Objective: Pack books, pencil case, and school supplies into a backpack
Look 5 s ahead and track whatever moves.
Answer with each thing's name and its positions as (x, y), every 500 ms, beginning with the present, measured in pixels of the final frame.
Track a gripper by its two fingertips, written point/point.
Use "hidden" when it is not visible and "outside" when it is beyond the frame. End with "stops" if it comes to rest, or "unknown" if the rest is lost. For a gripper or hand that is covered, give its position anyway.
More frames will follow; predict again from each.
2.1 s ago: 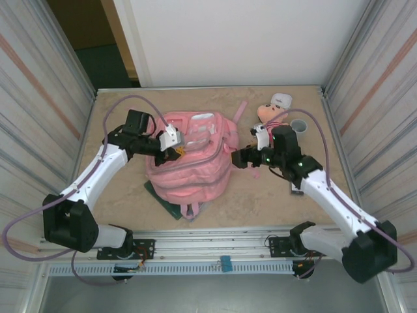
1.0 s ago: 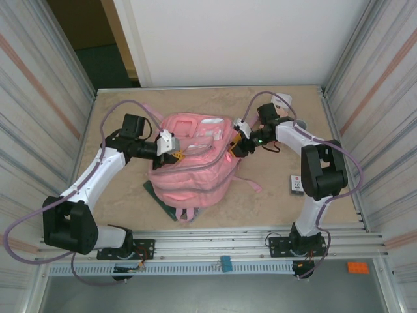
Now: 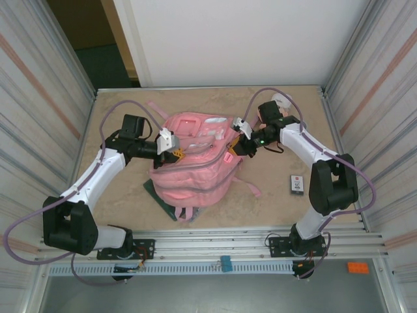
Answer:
pink backpack: (194, 160) (196, 159) (197, 158) (197, 158) (197, 157) (198, 156) stops
robot's left gripper: (185, 154)/(185, 154) (185, 154)/(185, 155) (186, 150)/(186, 151) (188, 149)/(188, 150) (188, 149)/(188, 149) (191, 146)/(192, 147) (194, 146)/(194, 147) (196, 146)/(197, 146) (196, 149)/(197, 150) (195, 149)/(196, 150) (189, 143)/(195, 148)
robot's right gripper: (229, 150)/(230, 149) (227, 150)/(227, 150) (227, 148)/(227, 148) (227, 156)/(227, 156) (227, 155)/(227, 155) (220, 159)/(220, 159) (208, 162)/(208, 162) (209, 153)/(218, 154) (217, 145)/(226, 154) (211, 142)/(214, 148) (211, 146)/(212, 147)

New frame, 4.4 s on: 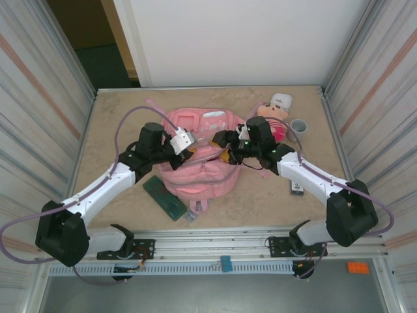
pink backpack: (201, 154) (199, 154) (198, 153) (198, 153) (198, 153) (198, 153) (197, 153) (201, 152) (203, 152) (209, 150) (209, 150)
robot's left gripper: (196, 149)/(196, 149) (192, 142)/(198, 147) (189, 171)/(197, 172) (198, 174)/(205, 174) (201, 170)/(206, 170) (202, 168)/(206, 168) (190, 170)/(191, 170) (183, 168)/(183, 168) (187, 168)/(188, 168) (178, 159)/(179, 159) (181, 159)/(182, 159)
robot's right gripper: (211, 141)/(217, 151) (212, 146)/(212, 147) (211, 147)/(212, 148) (209, 146)/(209, 147) (208, 147)/(209, 148) (208, 148)/(209, 148) (211, 146)/(212, 147) (215, 137)/(222, 146) (205, 150)/(207, 153) (216, 137)/(217, 138) (206, 145)/(215, 155)

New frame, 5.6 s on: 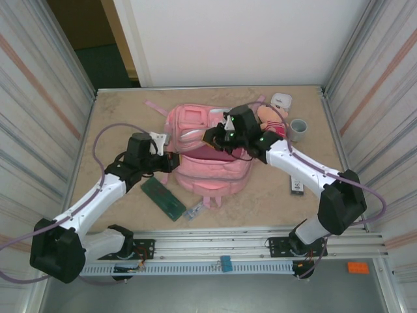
pink backpack: (209, 150) (212, 152) (214, 154) (214, 151) (213, 143) stops
dark green pencil case: (164, 198) (164, 198) (164, 198) (164, 198) (164, 198) (164, 198) (164, 198) (164, 198) (162, 200) (169, 193) (176, 185)
robot's left gripper: (180, 157)/(180, 157) (177, 147)/(177, 147) (173, 145)/(173, 145) (154, 130)/(169, 130) (146, 164)/(163, 154) (144, 198)/(163, 181) (152, 207)/(172, 192) (156, 203)/(174, 188) (155, 204)/(168, 193) (165, 197)/(172, 182) (177, 190)/(181, 173)
robot's right gripper: (203, 137)/(204, 138) (212, 127)/(213, 128) (213, 130)/(214, 131) (209, 118)/(210, 119) (204, 116)/(211, 121) (214, 148)/(229, 157) (223, 155)/(239, 162) (226, 160)/(242, 166) (225, 161)/(242, 168) (219, 174)/(232, 177) (205, 184)/(217, 184)

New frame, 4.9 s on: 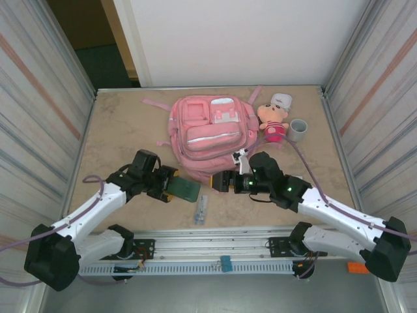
pink backpack: (213, 140) (213, 140) (213, 140) (213, 140) (213, 140) (213, 140) (213, 140) (214, 140) (214, 141) (205, 141) (200, 140)
dark green pencil case: (175, 186) (183, 178) (185, 177) (226, 152) (254, 142) (267, 141) (272, 143) (278, 145) (248, 156) (220, 145) (203, 137)
robot's left gripper: (174, 192)/(179, 175) (182, 184)/(185, 167) (185, 183)/(187, 165) (174, 186)/(180, 163) (167, 164)/(183, 157) (199, 135)/(211, 148) (212, 144)/(217, 153) (214, 136)/(215, 136) (210, 126)/(210, 126) (205, 121)/(205, 121) (201, 120)/(201, 120)
robot's right gripper: (209, 180)/(221, 181) (193, 185)/(204, 185) (194, 183)/(198, 182) (228, 162)/(232, 163) (266, 146)/(268, 150) (276, 145)/(278, 149) (280, 144)/(281, 148) (284, 152)/(285, 156) (255, 167)/(257, 171) (226, 145)/(229, 149) (197, 140)/(200, 144)

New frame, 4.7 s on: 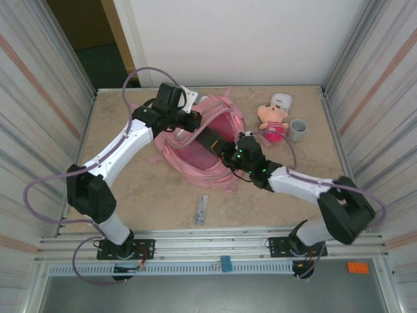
dark green pencil case: (209, 139) (199, 136) (188, 132) (184, 131) stops
clear pack of pens: (201, 209) (201, 209) (201, 209) (201, 209) (201, 209) (201, 209) (201, 209) (203, 209) (207, 190) (218, 149) (209, 132)
robot's left gripper: (201, 119)/(202, 119) (199, 119)/(200, 119) (192, 116)/(192, 116) (189, 116)/(189, 116) (189, 118)/(189, 118) (189, 119)/(189, 120) (189, 121)/(190, 121) (190, 121)/(190, 121) (190, 123)/(190, 123) (188, 121)/(189, 121) (189, 119)/(190, 120)
robot's right gripper: (214, 145)/(216, 149) (188, 135)/(190, 139) (193, 143)/(200, 154) (203, 152)/(219, 158) (201, 168)/(219, 170) (199, 205)/(217, 205) (194, 208)/(208, 209) (197, 209)/(207, 209) (200, 187)/(210, 187) (216, 142)/(224, 146) (211, 122)/(217, 129)

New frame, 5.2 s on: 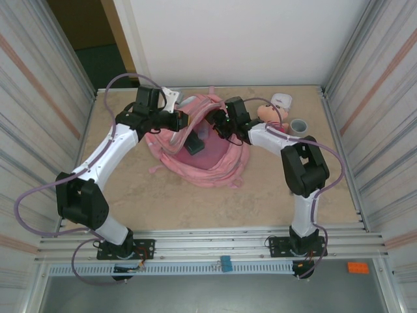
robot's left gripper: (189, 118)/(190, 118) (188, 120)/(189, 120) (202, 142)/(211, 148) (152, 144)/(164, 141) (158, 150)/(168, 146) (164, 151)/(170, 148) (162, 151)/(172, 148) (161, 141)/(170, 147) (165, 146)/(172, 153) (171, 147)/(173, 150) (174, 149)/(175, 150)
robot's right gripper: (207, 118)/(213, 126) (214, 129)/(223, 137) (223, 138)/(236, 140) (210, 172)/(215, 157) (211, 166)/(212, 151) (209, 159)/(209, 153) (210, 148)/(210, 147) (217, 136)/(217, 136) (217, 139)/(217, 139) (217, 138)/(217, 138) (219, 134)/(219, 134)

